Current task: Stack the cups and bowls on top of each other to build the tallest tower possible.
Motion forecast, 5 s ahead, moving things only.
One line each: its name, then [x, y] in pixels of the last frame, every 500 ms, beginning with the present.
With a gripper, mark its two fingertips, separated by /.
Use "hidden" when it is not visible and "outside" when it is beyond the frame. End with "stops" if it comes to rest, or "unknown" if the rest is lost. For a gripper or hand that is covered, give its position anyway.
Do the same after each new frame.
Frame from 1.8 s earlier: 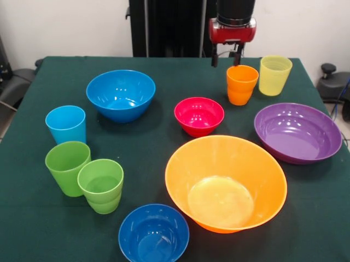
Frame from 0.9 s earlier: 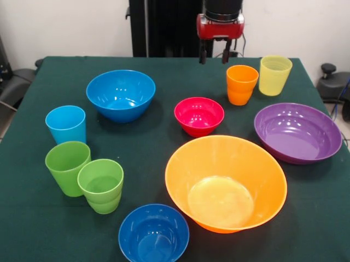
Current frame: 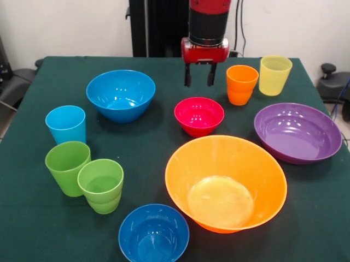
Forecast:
gripper: [209, 87]/[192, 87] [203, 91]/[187, 91] [195, 95]/[179, 96] [187, 101]/[171, 102] [180, 107]/[164, 107] [178, 105]/[162, 105] [182, 99]/[166, 99] [186, 101]/[169, 102] [186, 101]/[170, 102] [191, 83]/[174, 84] [204, 63]/[187, 65]

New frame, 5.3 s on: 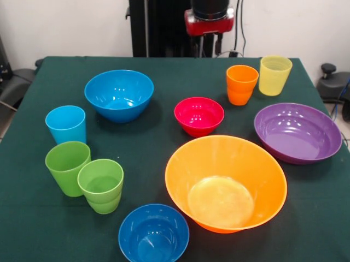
gripper: [218, 55]/[201, 57] [249, 48]/[232, 50] [269, 44]/[252, 46] [267, 49]/[250, 50] [259, 58]/[243, 58] [260, 58]/[244, 59] [259, 57]/[244, 58] [260, 57]/[245, 58] [267, 57]/[251, 57] [269, 57]/[253, 57] [270, 52]/[253, 52]

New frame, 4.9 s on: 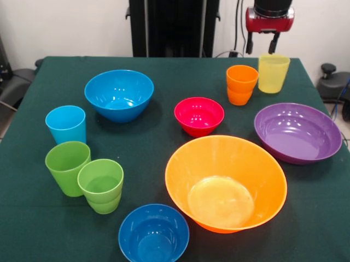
yellow cup: [273, 73] [273, 74] [273, 75] [273, 75] [273, 75] [271, 73] [265, 69] [266, 66] [268, 67] [267, 69] [264, 68]
gripper: [270, 54]/[253, 54] [268, 43]/[251, 43] [267, 46]/[251, 46] [267, 53]/[251, 53] [267, 56]/[251, 56] [266, 57]/[251, 57] [265, 61]/[250, 61] [265, 61]/[250, 61] [267, 64]/[251, 63] [265, 68]/[249, 67] [258, 68]/[242, 67]

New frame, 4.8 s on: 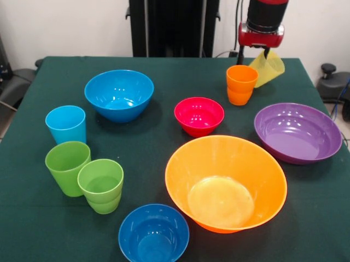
yellow cup: [266, 68] [261, 69] [255, 69] [250, 69] [246, 66] [244, 65] [244, 66] [245, 67] [247, 68] stops
gripper: [259, 69]/[244, 67] [256, 68]/[240, 66] [256, 68]/[239, 66] [250, 69]/[234, 67] [240, 68]/[225, 66] [238, 69]/[224, 67] [237, 70]/[223, 68] [238, 70]/[223, 68] [240, 70]/[225, 68] [243, 70]/[228, 68] [237, 70]/[237, 70]

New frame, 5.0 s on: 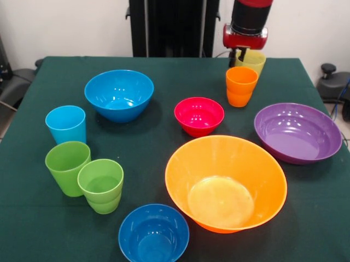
yellow cup: [250, 68] [251, 69] [256, 71] [263, 72] [265, 68] [266, 59] [268, 50] [269, 44] [269, 40] [270, 38] [265, 42]
gripper: [237, 70]/[237, 70] [238, 71]/[238, 71] [243, 73]/[243, 73] [250, 71]/[250, 71] [252, 66]/[252, 66] [253, 58]/[253, 58] [257, 48]/[257, 48] [256, 44]/[256, 44] [256, 38]/[256, 38] [256, 37]/[256, 37] [251, 41]/[251, 41]

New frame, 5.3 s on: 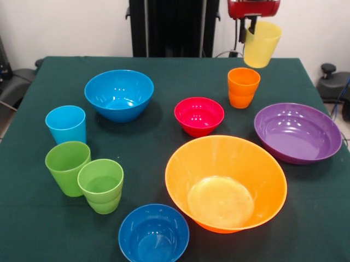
yellow cup: [262, 44] [254, 45] [252, 46] [253, 49] [254, 53] [254, 55] [252, 55] [249, 56] [249, 55] [250, 55] [252, 57]
gripper: [248, 43]/[248, 43] [240, 44]/[240, 44] [238, 45]/[238, 45] [239, 48]/[239, 48] [239, 52]/[239, 52] [240, 54]/[240, 54] [238, 54]/[238, 54] [235, 54]/[235, 54] [236, 54]/[236, 54] [237, 51]/[237, 51] [239, 57]/[239, 57]

